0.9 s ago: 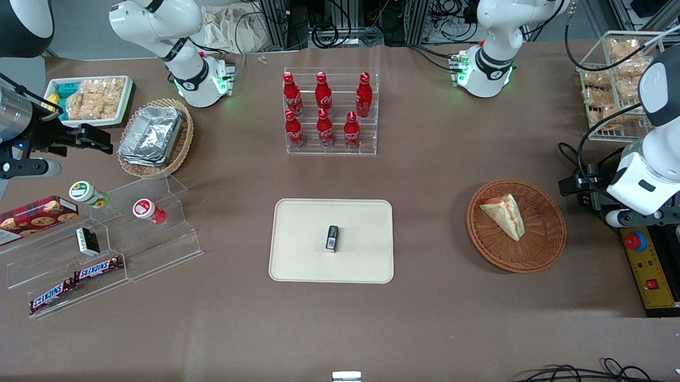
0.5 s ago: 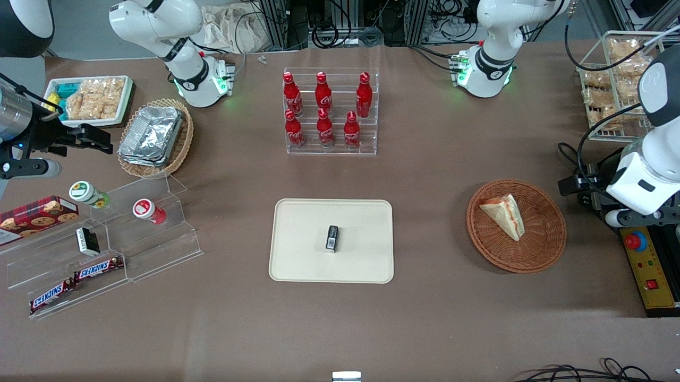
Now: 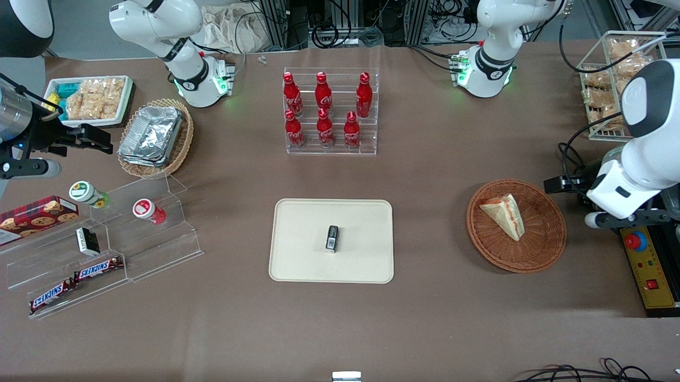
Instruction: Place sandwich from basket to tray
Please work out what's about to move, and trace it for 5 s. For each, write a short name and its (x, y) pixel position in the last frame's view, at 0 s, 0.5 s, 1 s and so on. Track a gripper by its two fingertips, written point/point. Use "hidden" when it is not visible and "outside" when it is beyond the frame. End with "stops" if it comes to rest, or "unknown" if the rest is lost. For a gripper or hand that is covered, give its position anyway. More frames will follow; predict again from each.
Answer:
triangular sandwich: (505, 215) (505, 215) (505, 215) (505, 215) (505, 215) (506, 215) (510, 214) (490, 216) (438, 221) (411, 226) (389, 230)
gripper: (548, 194)/(586, 191) (525, 203)/(558, 196) (511, 215)/(536, 199) (501, 219)/(522, 201) (496, 217)/(515, 202) (502, 214)/(509, 208) (520, 205)/(524, 201) (499, 202)/(503, 199) (435, 205)/(440, 204) (390, 214)/(395, 214) (381, 222)/(385, 222)

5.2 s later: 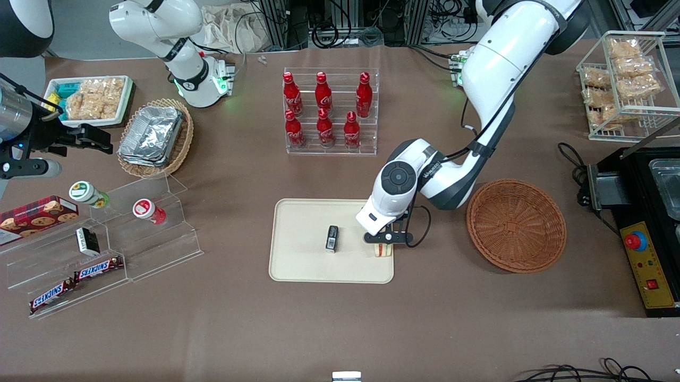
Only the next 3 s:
gripper: (380, 223)/(384, 223) (373, 224)/(396, 223) (397, 219)/(428, 214) (452, 201)/(487, 198) (505, 194)/(543, 190) (524, 186)/(563, 180) (544, 179)/(585, 174)

